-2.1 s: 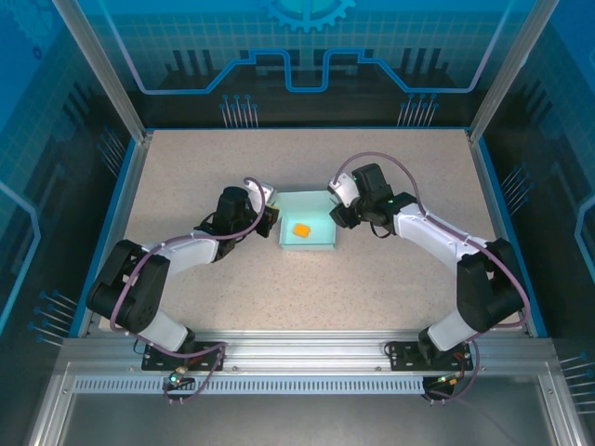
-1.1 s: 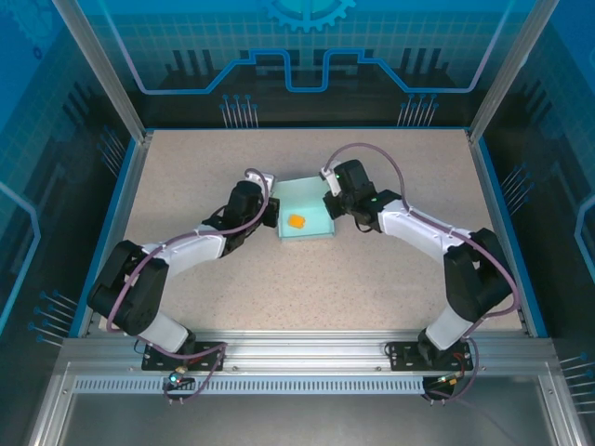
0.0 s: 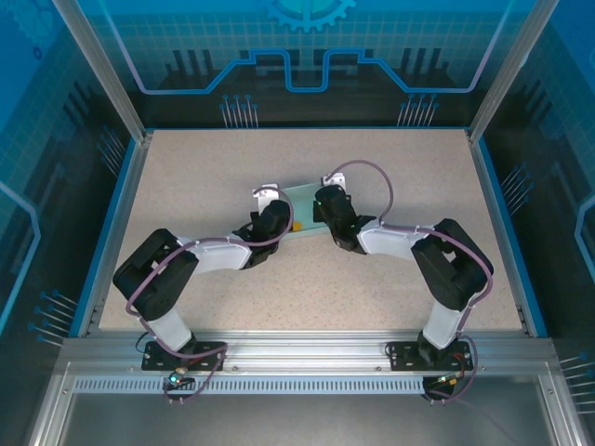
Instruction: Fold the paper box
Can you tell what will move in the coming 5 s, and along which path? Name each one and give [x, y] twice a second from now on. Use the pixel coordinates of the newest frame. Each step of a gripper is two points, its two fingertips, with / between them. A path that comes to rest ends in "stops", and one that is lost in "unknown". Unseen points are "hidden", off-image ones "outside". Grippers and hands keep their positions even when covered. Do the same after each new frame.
mint green paper box: [304, 212] [303, 218] [302, 224] [301, 226] [301, 226] [300, 226] [300, 226] [301, 226] [303, 228] stops
small orange block: [294, 226] [295, 231] [293, 234] [292, 234] [290, 234] [290, 234] [290, 233] [291, 234] [293, 236] stops
robot's left gripper: [275, 205]/[276, 205] [277, 214]/[278, 214] [276, 218]/[277, 218] [272, 220]/[281, 220] [261, 219]/[279, 218] [253, 192]/[275, 193] [288, 182]/[302, 183] [298, 200]/[310, 201] [298, 212]/[309, 213] [298, 215]/[309, 216] [297, 218]/[309, 219]
robot's right gripper: [326, 197]/[326, 197] [326, 204]/[327, 203] [327, 212]/[328, 212] [329, 216]/[329, 216] [329, 215]/[329, 215] [328, 215]/[329, 215] [328, 215]/[328, 214] [328, 214]/[329, 214] [329, 222]/[336, 220] [332, 229]/[345, 226] [332, 223]/[348, 218]

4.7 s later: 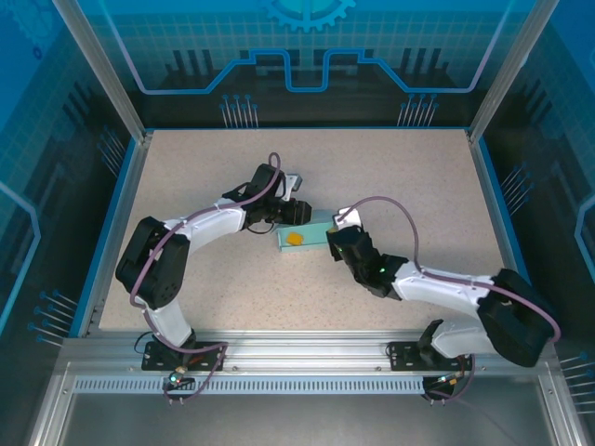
robot's left gripper: [298, 214]/[310, 215] [298, 220]/[309, 222] [300, 221]/[312, 222] [291, 218]/[306, 220] [277, 212]/[295, 214] [275, 219]/[292, 222] [275, 220]/[293, 225] [266, 218]/[287, 222] [267, 228]/[285, 230] [266, 226]/[285, 228] [273, 216]/[291, 218]
robot's right gripper: [334, 230]/[348, 226] [331, 213]/[348, 209] [333, 225]/[349, 222] [332, 232]/[347, 229] [329, 228]/[345, 223] [325, 229]/[341, 223] [313, 234]/[326, 230] [308, 238]/[318, 236] [310, 230]/[320, 227] [316, 226]/[329, 221] [320, 256]/[333, 252]

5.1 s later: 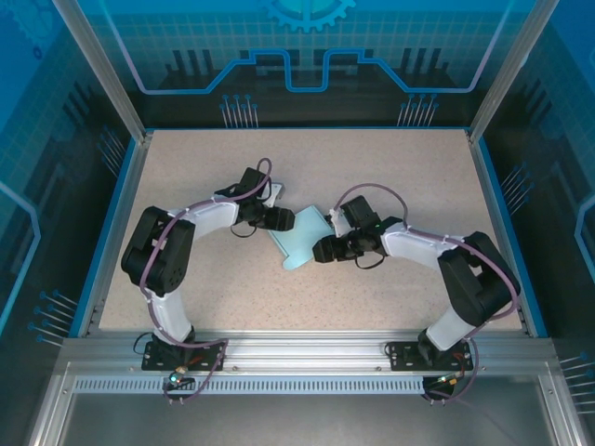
mint green paper box: [302, 237] [306, 236] [309, 235] [311, 233] [315, 229] [318, 227] [322, 226] [325, 226] stops
robot's left gripper: [274, 222]/[291, 224] [281, 228]/[292, 229] [283, 232]/[294, 233] [286, 232]/[294, 232] [291, 230]/[301, 229] [297, 228]/[309, 227] [305, 233]/[317, 233] [297, 230]/[312, 230] [285, 226]/[305, 233] [311, 235]/[331, 252] [316, 235]/[330, 249]
robot's right gripper: [315, 256]/[328, 254] [317, 248]/[329, 250] [322, 242]/[331, 244] [328, 235]/[329, 236] [331, 228]/[332, 228] [333, 223]/[334, 224] [330, 219]/[331, 220] stops

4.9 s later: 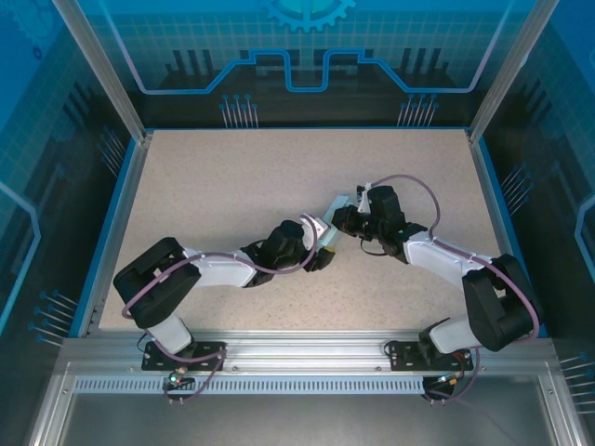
mint green paper box: [329, 226] [333, 227] [324, 223] [318, 223] [312, 225] stops
robot's left gripper: [316, 235]/[331, 250] [318, 237]/[327, 246] [304, 230]/[312, 240] [292, 225]/[298, 235] [286, 226]/[291, 237] stops
robot's right gripper: [333, 218]/[333, 218] [334, 218]/[340, 220] [342, 203]/[355, 201] [342, 202]/[354, 194] [339, 208]/[347, 195] [340, 212]/[346, 199] [339, 207]/[343, 197] [335, 203]/[337, 200] [335, 202]/[336, 202] stops

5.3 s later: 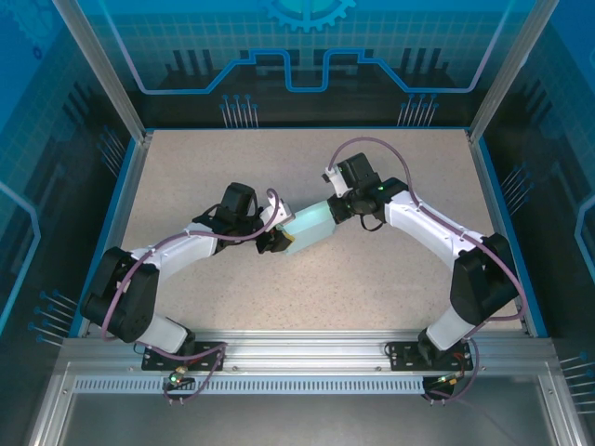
mint green paper box: [310, 227] [310, 230] [309, 231] [309, 232] [307, 233] [304, 235] stops
robot's left gripper: [288, 228]/[292, 239] [288, 231]/[292, 241] [287, 231]/[292, 241] [287, 231]/[292, 241] [287, 230]/[292, 240] [282, 222]/[292, 240] [263, 216]/[278, 227] [266, 236]/[274, 241] [268, 236]/[274, 240] stops
robot's right gripper: [334, 206]/[334, 206] [334, 210]/[335, 210] [333, 212]/[334, 212] [334, 214]/[334, 214] [334, 214]/[334, 214] [330, 220]/[330, 220] stops

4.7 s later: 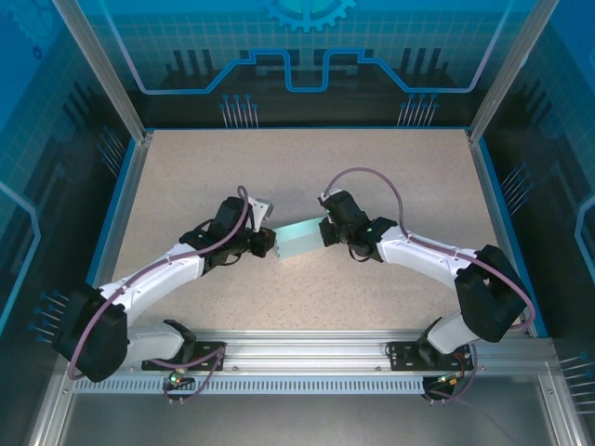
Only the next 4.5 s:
robot's left gripper: [271, 236]/[273, 237] [273, 234]/[274, 234] [275, 234]/[276, 233] [276, 233]/[278, 233] [277, 232]/[278, 232] [278, 231]/[278, 231] [277, 232]/[277, 231] [270, 236]/[271, 236] [261, 241]/[274, 239] [257, 227]/[275, 225]

